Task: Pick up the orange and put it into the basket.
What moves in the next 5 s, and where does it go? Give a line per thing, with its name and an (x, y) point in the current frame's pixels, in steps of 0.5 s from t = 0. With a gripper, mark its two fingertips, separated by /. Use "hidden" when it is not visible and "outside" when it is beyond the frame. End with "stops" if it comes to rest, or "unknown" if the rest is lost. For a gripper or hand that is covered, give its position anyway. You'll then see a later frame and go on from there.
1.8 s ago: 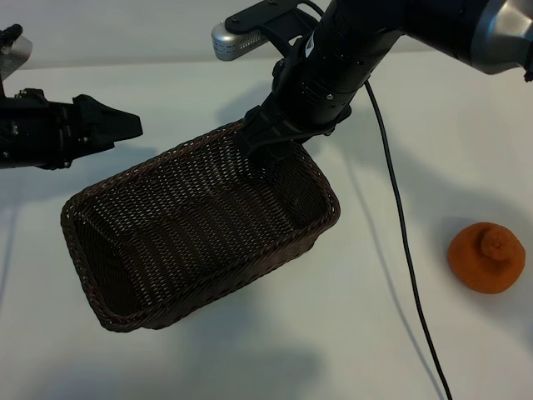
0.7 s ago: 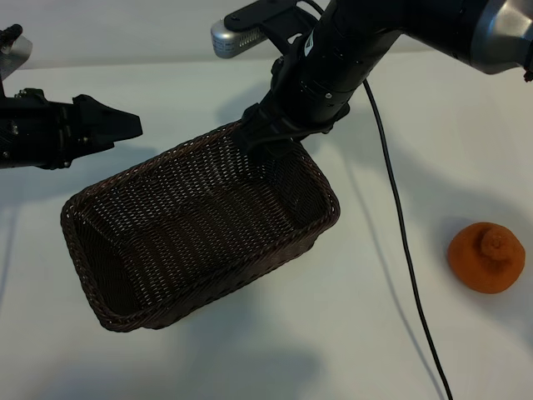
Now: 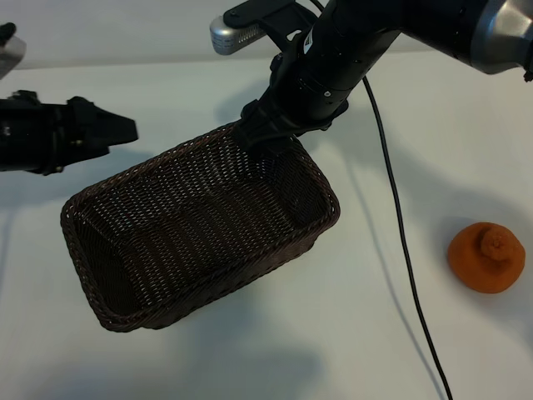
dark brown wicker basket: (201, 226) (201, 226) (201, 226) (201, 226) (201, 226) (213, 222) (220, 225) (227, 228) (238, 218) (243, 193) (252, 175)
robot's left gripper: (107, 144)/(133, 131) (24, 193)/(59, 175) (21, 272)/(57, 251) (33, 265)/(66, 242) (64, 257)/(93, 235) (105, 255)/(134, 236) (123, 259)/(138, 249) (126, 256)/(135, 251) (134, 228)/(143, 225) (144, 201)/(153, 199) (161, 176)/(169, 173)
robot's right gripper: (252, 153)/(287, 132) (264, 153)/(299, 130) (265, 153)/(299, 130) (266, 154)/(300, 130) (266, 155)/(300, 130) (267, 155)/(301, 131) (270, 159)/(303, 134) stops

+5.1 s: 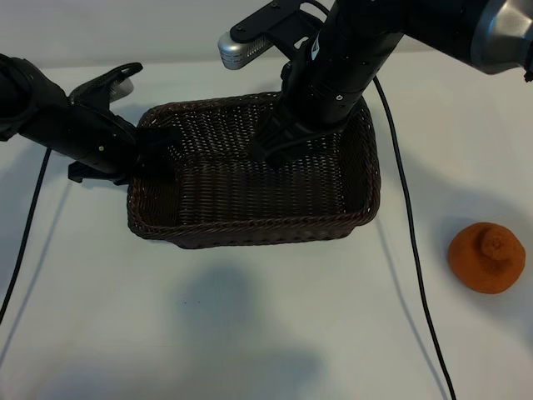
dark brown wicker basket: (254, 171) (256, 171) (260, 180) stops
robot's left gripper: (164, 179)/(172, 176) (165, 179)/(173, 176) (163, 187)/(181, 180) (149, 185)/(184, 173) (141, 187)/(175, 176) (114, 154)/(151, 145) (137, 123)/(170, 110) (140, 119)/(174, 106) (140, 118)/(173, 106) (138, 114)/(172, 102) (138, 113)/(172, 101)
robot's right gripper: (271, 161)/(305, 136) (270, 160)/(304, 135) (270, 160)/(304, 135) (270, 160)/(304, 135) (270, 160)/(304, 135) (271, 161)/(304, 136) (272, 150)/(306, 124) (321, 124)/(359, 99) (405, 103)/(447, 84) (455, 166)/(496, 145) (472, 219)/(514, 202)

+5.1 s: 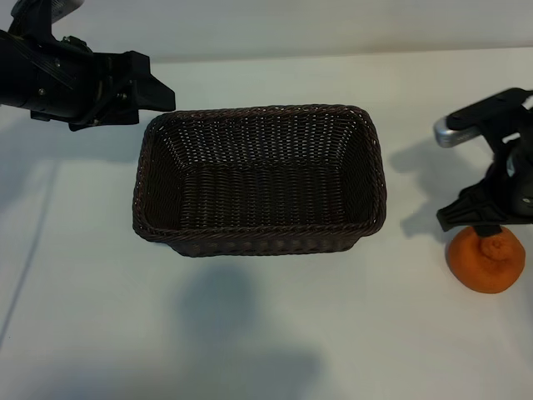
orange: (486, 258) (486, 258) (487, 258) (487, 259) (484, 246) (476, 186) (451, 137) (364, 136) (287, 167) (291, 183) (294, 198)
robot's right gripper: (479, 227)/(522, 212) (480, 241)/(523, 234) (471, 239)/(513, 232) (472, 253)/(503, 247) (486, 252)/(492, 251) (509, 199)/(515, 198) (461, 118)/(467, 117) (367, 120)/(371, 119) (283, 154)/(287, 152) (281, 178)/(285, 176) (269, 185)/(292, 173)

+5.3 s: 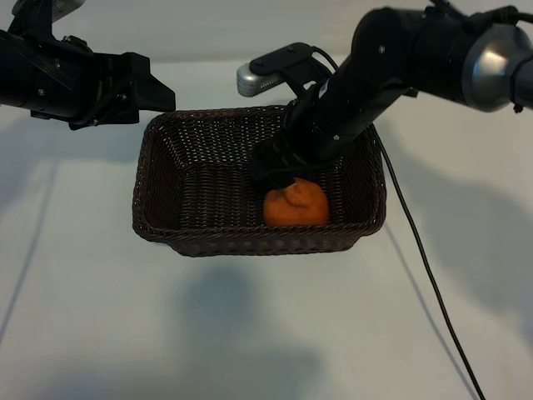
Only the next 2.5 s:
robot's right gripper: (258, 187)/(296, 167) (261, 182)/(296, 163) (264, 168)/(300, 148) (264, 174)/(300, 155) (263, 171)/(298, 152) (258, 160)/(294, 141)

